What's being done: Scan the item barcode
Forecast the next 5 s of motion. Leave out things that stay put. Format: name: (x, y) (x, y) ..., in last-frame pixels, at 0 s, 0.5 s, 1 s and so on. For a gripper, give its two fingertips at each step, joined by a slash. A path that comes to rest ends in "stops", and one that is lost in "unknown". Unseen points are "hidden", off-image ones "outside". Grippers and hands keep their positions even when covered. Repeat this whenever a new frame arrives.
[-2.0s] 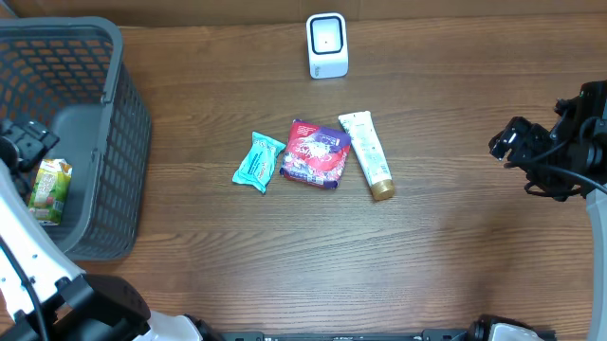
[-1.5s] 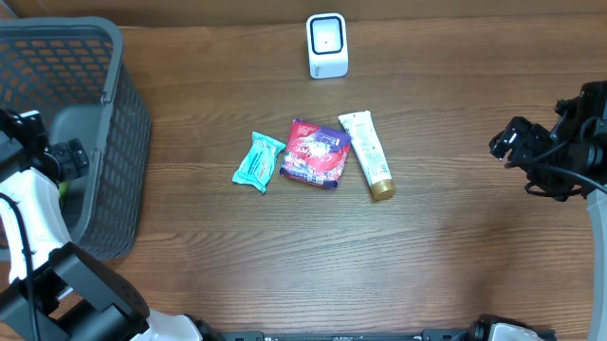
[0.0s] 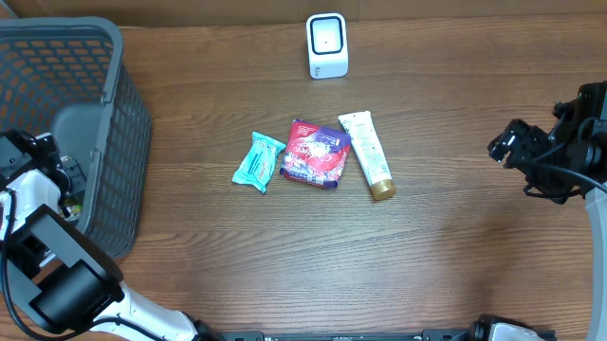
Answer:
green snack packet: (63, 194) (92, 138) (121, 81) (267, 159) (209, 159) (225, 160) (242, 162) (258, 163) stops
teal wipes packet: (258, 162) (258, 162) (258, 162) (258, 162) (258, 162) (269, 164) (280, 165) (291, 167) stops
pink and purple pack: (316, 153) (316, 153) (316, 153) (316, 153) (316, 153) (323, 153) (330, 153) (338, 152) stops
robot's left gripper: (69, 185)/(73, 183) (83, 147)/(84, 146) (121, 74)/(123, 74) (274, 147)/(275, 147) (209, 152)/(210, 152) (239, 155)/(246, 154) (242, 141)/(273, 141) (202, 67)/(261, 65) stops
robot's right gripper: (490, 147)/(531, 175) (490, 146)/(531, 174) (490, 145)/(531, 173) (490, 143)/(532, 171) (491, 141)/(532, 169) (491, 140)/(532, 168) (477, 137)/(520, 160) (413, 115)/(455, 126) (392, 140)/(428, 148) (379, 155)/(410, 162) (365, 146)/(392, 154)

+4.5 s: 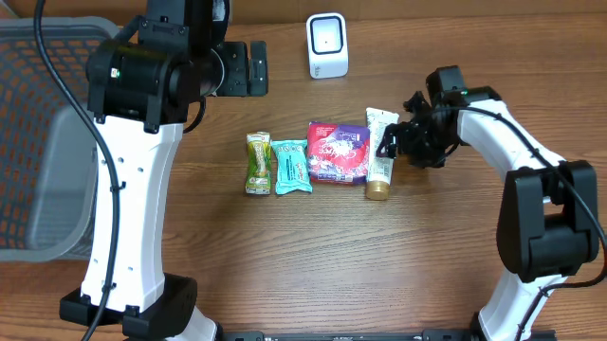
white tube with gold cap: (380, 153) (380, 153) (380, 153) (380, 155) (379, 156) (373, 157) (415, 171) (431, 179) (430, 180) (427, 174) (429, 171)
robot's right gripper: (379, 155)/(410, 162) (365, 146)/(392, 154) (382, 128)/(410, 140) (378, 133)/(393, 138) (387, 142)/(403, 149) (376, 143)/(384, 146) (424, 157)/(425, 157) (446, 167)/(461, 176) (443, 214)/(454, 220) (402, 180)/(417, 185) (426, 124)/(460, 134)

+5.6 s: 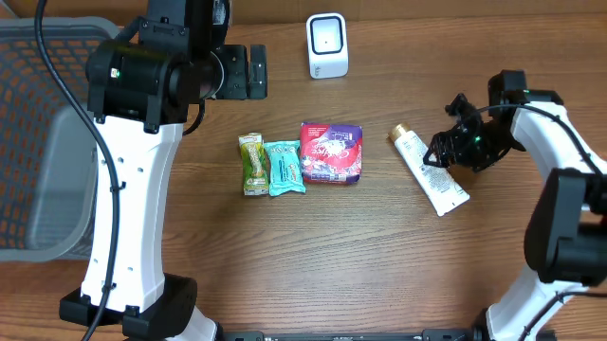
white tube with gold cap: (430, 170) (429, 170) (421, 152) (414, 133) (406, 114) (375, 105) (376, 99) (357, 71) (353, 27) stops
robot's left gripper: (200, 72)/(261, 71) (200, 71)/(261, 69) (187, 75)/(249, 73) (188, 75)/(250, 74) (188, 75)/(250, 74) (182, 73)/(245, 72) (178, 68)/(241, 66) (113, 80)/(171, 60) stops
robot's right gripper: (426, 160)/(454, 160) (425, 177)/(446, 179) (413, 172)/(424, 177) (427, 174)/(429, 175) (407, 123)/(408, 123) (378, 117)/(378, 117) (380, 107)/(380, 107) (360, 103)/(361, 102) (360, 27)/(360, 27) (362, 26)/(362, 26) (358, 33)/(358, 33)

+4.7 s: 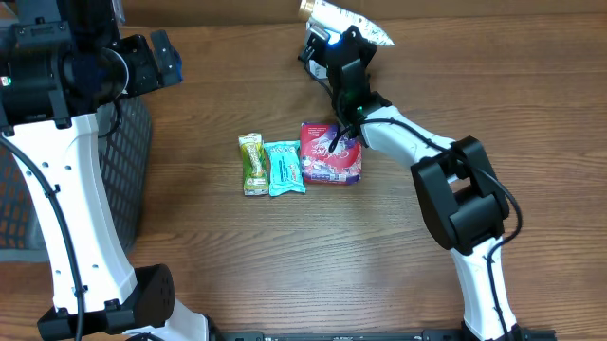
white tube with gold cap: (346, 21) (352, 24) (342, 42) (405, 62) (456, 112) (458, 147) (457, 157) stops
robot's right gripper: (355, 30)/(355, 30) (363, 31)/(363, 31) (355, 38)/(355, 38) (390, 47)/(390, 47) (468, 125)/(468, 125) (444, 141)/(469, 156) (407, 119)/(435, 129) (310, 134)/(332, 136) (284, 148)/(303, 148) (287, 160)/(294, 160) (299, 161)/(309, 160)

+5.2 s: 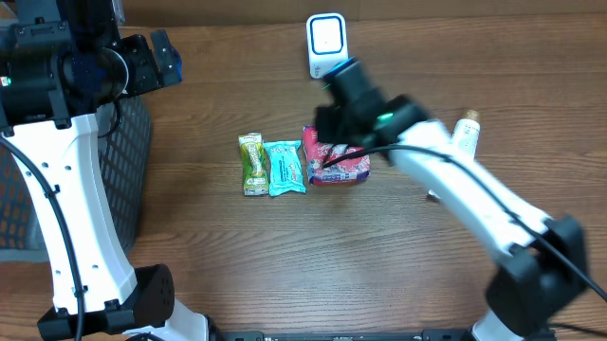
pink and purple pack: (336, 153) (336, 153) (334, 152) (340, 155) (373, 125) (392, 114) (387, 128) (369, 148) (359, 162) stops
robot's right gripper: (314, 130)/(329, 131) (355, 134)/(385, 134) (346, 157)/(363, 157) (354, 161)/(355, 162) (392, 140)/(394, 139) (399, 124)/(401, 123) (393, 138)/(394, 137) (359, 168)/(369, 159) (303, 201)/(316, 192) (358, 127)/(395, 129) (379, 138)/(406, 157)

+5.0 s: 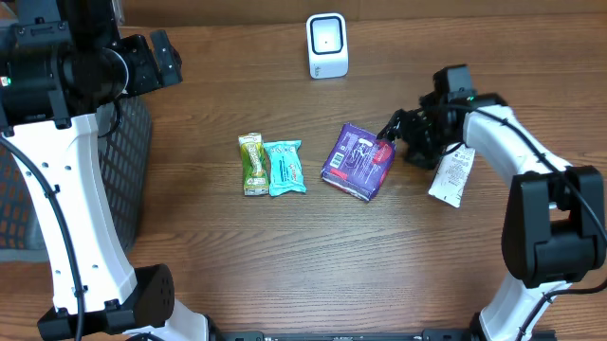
pink and purple pack: (359, 162) (352, 162) (350, 167) (363, 129) (355, 106) (353, 95) (356, 92) (355, 84) (344, 56) (339, 32) (337, 8)
robot's right gripper: (379, 138)/(406, 157) (364, 148)/(381, 163) (366, 157)/(370, 159) (379, 116)/(382, 116) (373, 92)/(375, 92) (374, 75)/(376, 75) (372, 82)/(375, 82) (375, 77)/(378, 77) (370, 71)/(373, 71) outside outside

